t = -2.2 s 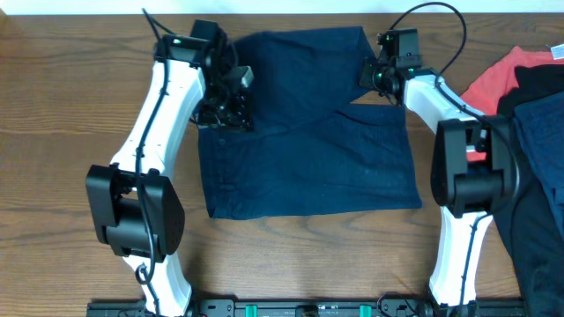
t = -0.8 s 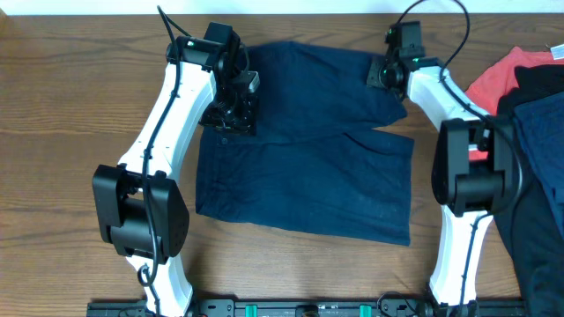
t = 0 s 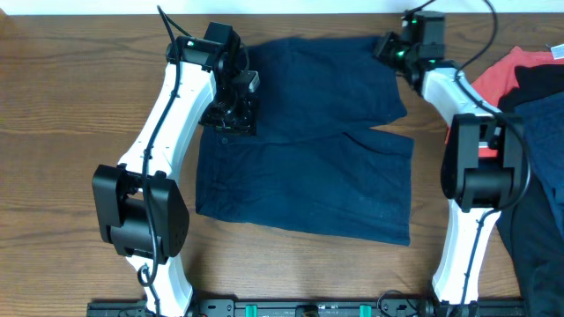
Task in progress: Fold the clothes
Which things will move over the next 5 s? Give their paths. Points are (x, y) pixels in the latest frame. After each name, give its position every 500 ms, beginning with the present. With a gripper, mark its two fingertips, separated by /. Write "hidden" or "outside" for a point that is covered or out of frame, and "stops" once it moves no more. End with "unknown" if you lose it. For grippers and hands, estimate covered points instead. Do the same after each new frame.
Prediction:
robot's left gripper: (240, 133)/(253, 134) (226, 141)/(240, 143) (217, 139)/(225, 139) (227, 133)/(234, 134) (220, 140)/(232, 141) (165, 134)/(185, 131) (151, 183)/(180, 174) (193, 219)/(213, 207) (210, 210)/(211, 210) stops
robot's right gripper: (381, 41)/(383, 42) (390, 46)/(415, 63) (379, 52)/(379, 52) (365, 43)/(365, 43) (387, 15)/(387, 15) outside (464, 64)/(496, 81) (416, 163)/(445, 174) (400, 202)/(427, 214) (398, 236)/(411, 243) (402, 231)/(410, 236)

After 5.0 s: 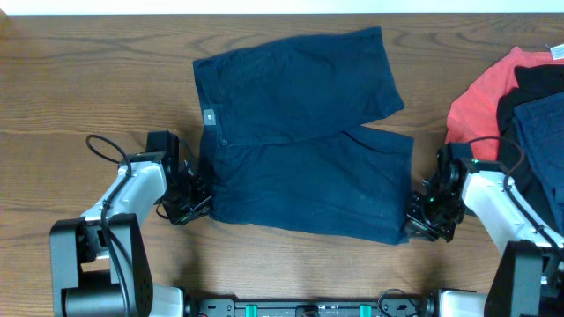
navy blue shorts: (304, 137) (304, 137) (301, 137) (294, 153) (307, 151) (320, 131) (322, 126) (320, 127) (317, 130) (314, 133) (305, 130)
robot's left gripper: (210, 211)/(211, 210) (209, 210)/(210, 210) (209, 216)/(209, 215) (205, 236)/(206, 235) (210, 228)/(211, 227) (176, 162)/(177, 162) (201, 138)/(209, 133) (238, 132)/(246, 127) (245, 131)/(245, 131) (215, 156)/(215, 156) (196, 153)/(197, 153)
robot's right gripper: (402, 231)/(410, 236) (396, 246)/(409, 254) (403, 233)/(403, 233) (435, 198)/(435, 198) (445, 133)/(445, 133) (413, 48)/(413, 48) (385, 56)/(385, 56) (383, 56)/(383, 56) (386, 56)/(386, 56) (395, 55)/(395, 55) (368, 35)/(368, 35)

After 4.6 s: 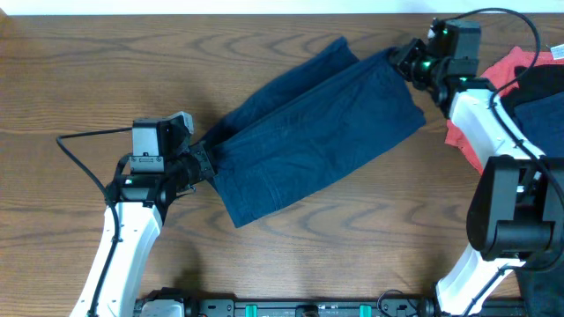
navy blue shorts: (313, 134) (303, 129) (295, 127) (293, 127) (293, 127) (291, 127) (285, 144) (282, 145) stops
robot's left gripper: (212, 156)/(213, 156) (195, 152)/(196, 151) (186, 154)/(187, 153) (150, 163)/(187, 143) (190, 176)/(219, 164) (212, 176)/(216, 174) (182, 151)/(186, 149) (197, 138)/(205, 136) (223, 145)/(225, 145) (212, 148)/(222, 147) (212, 143)/(218, 142)
robot's right gripper: (390, 52)/(390, 52) (364, 40)/(364, 40) (354, 44)/(354, 44) (358, 38)/(377, 56) (385, 89)/(415, 104) (381, 118)/(381, 118) (398, 166)/(414, 172) (378, 112)/(378, 112) (330, 114)/(330, 114) (367, 113)/(367, 113) (298, 163)/(298, 163)

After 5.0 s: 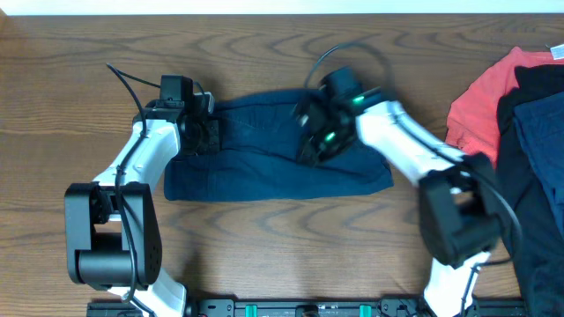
navy blue shorts: (280, 146) (296, 151) (311, 155) (316, 157) (316, 157) (300, 154) (258, 146) (256, 145) (250, 142) (247, 139) (248, 136)
robot's left gripper: (212, 143)/(218, 142) (209, 146)/(215, 145) (191, 177)/(215, 165) (218, 187)/(237, 173) (230, 184)/(238, 177) (219, 186)/(219, 185) (182, 131)/(183, 130) (188, 128)/(189, 128) (182, 127)/(183, 127) (167, 119)/(168, 119) (182, 112)/(183, 112)
robot's right gripper: (298, 163)/(298, 163) (353, 193)/(353, 193) (351, 180)/(351, 180) (348, 178)/(348, 178) (347, 176)/(347, 176) (348, 173)/(348, 173) (361, 144)/(361, 144) (361, 139)/(361, 139) (322, 181)/(322, 181) (327, 224)/(327, 224) (328, 181)/(328, 181)

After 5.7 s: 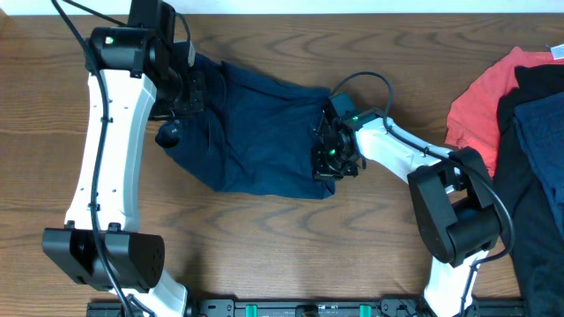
navy blue shorts: (250, 130) (267, 139) (280, 145) (280, 144) (282, 140) (281, 137) (284, 146) (291, 149) (293, 150) (294, 149) (301, 151)
robot's left gripper: (193, 112)/(194, 112) (239, 103)/(240, 103) (282, 125)/(283, 125) (284, 120)/(288, 120) (280, 123)/(312, 120) (232, 117)/(255, 115) (243, 148)/(257, 149) (244, 153)/(258, 154) (258, 162)/(269, 161) (253, 192)/(261, 191) (219, 146)/(228, 143)
robot's right gripper: (315, 179)/(315, 179) (310, 182)/(310, 182) (309, 184)/(309, 184) (356, 175)/(357, 176) (370, 168)/(372, 168) (316, 143)/(326, 142) (314, 198)/(314, 198) (326, 195)/(326, 195) (326, 102)/(326, 102) (327, 131)/(327, 131) (345, 169)/(345, 169)

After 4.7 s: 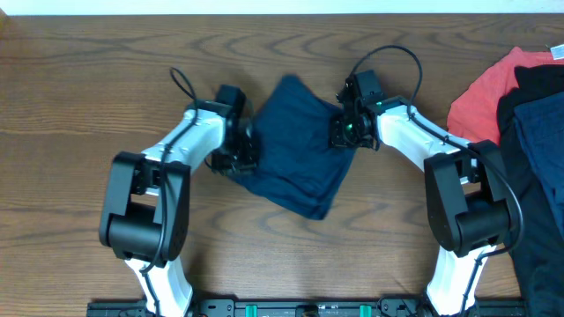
navy blue shorts: (295, 148) (305, 153) (313, 156) (316, 155) (299, 141) (245, 111) (172, 93) (157, 90) stops
robot's left gripper: (245, 170)/(252, 169) (205, 145)/(224, 136) (238, 182)/(259, 168) (266, 184)/(284, 167) (278, 187)/(278, 186) (205, 73)/(206, 72) (160, 122)/(160, 122) (160, 135)/(168, 105) (149, 156)/(185, 142) (127, 211)/(182, 207) (123, 212)/(179, 207)
robot's right gripper: (333, 143)/(333, 143) (348, 165)/(348, 165) (335, 143)/(337, 143) (329, 161)/(329, 161) (327, 165)/(327, 165) (355, 119)/(355, 119) (357, 123)/(357, 123) (358, 128)/(358, 128) (365, 123)/(380, 121) (375, 147)/(423, 132) (376, 148)/(423, 133)

